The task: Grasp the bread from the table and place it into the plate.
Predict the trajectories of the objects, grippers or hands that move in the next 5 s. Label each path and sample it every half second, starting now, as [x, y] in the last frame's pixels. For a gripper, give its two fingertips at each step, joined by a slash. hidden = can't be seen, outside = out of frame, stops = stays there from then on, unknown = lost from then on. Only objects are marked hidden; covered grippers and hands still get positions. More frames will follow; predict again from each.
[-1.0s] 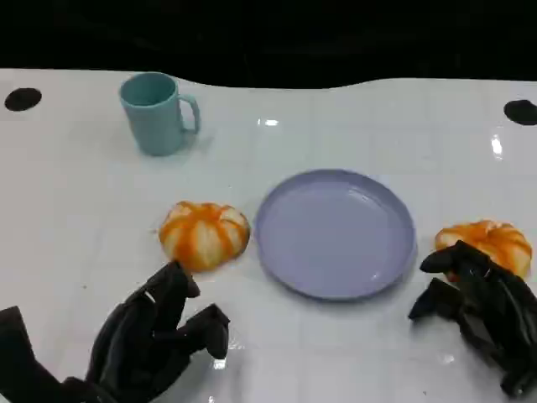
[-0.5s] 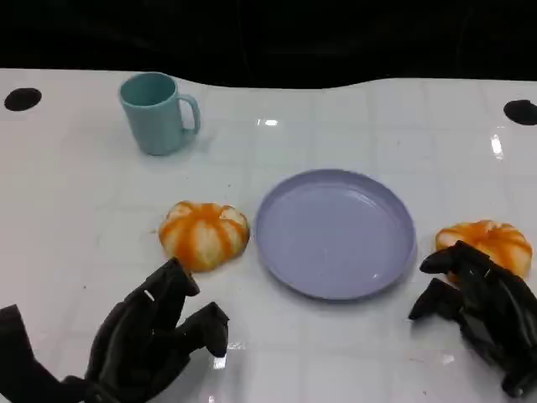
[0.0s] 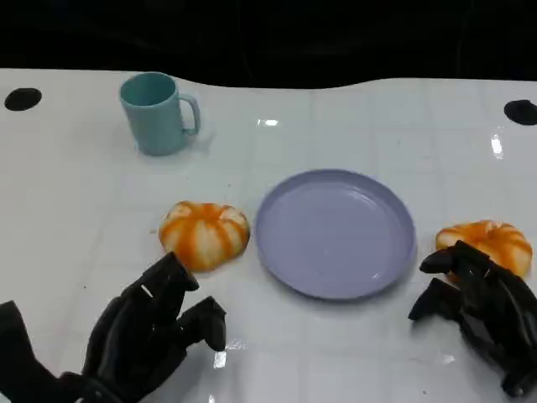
orange-striped round bread: [204, 236] [204, 236] [204, 236] [204, 236] [204, 236] [204, 236] [204, 236] [204, 236] [205, 215] [234, 190] [294, 176]
left gripper: [219, 348]/[196, 287] [232, 304]/[224, 238] [229, 291]/[233, 199] [203, 289]/[228, 189] [196, 279]/[226, 185] [195, 274]/[224, 192] [194, 271]/[221, 201] [194, 268]/[219, 210] [194, 246]/[218, 191] [223, 223]/[245, 168] [283, 212]/[304, 156]

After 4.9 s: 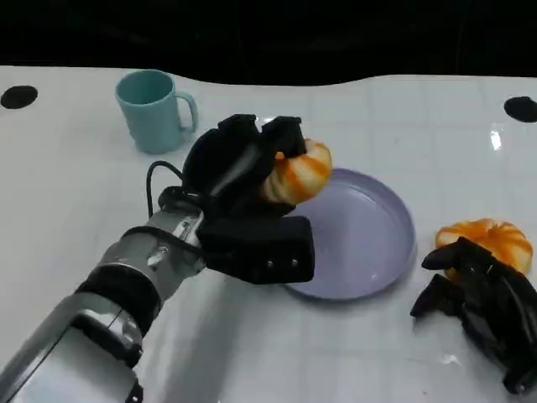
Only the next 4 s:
orange-striped round bread: [290, 172] [307, 193] [323, 213] stops
left gripper: [280, 209]/[300, 152] [295, 223]/[320, 172] [309, 238]/[339, 192] [311, 228]/[341, 165] [322, 209]/[346, 145] [307, 220]/[310, 156] [269, 255]/[246, 186] [236, 335]/[205, 276] [227, 357]/[199, 294]

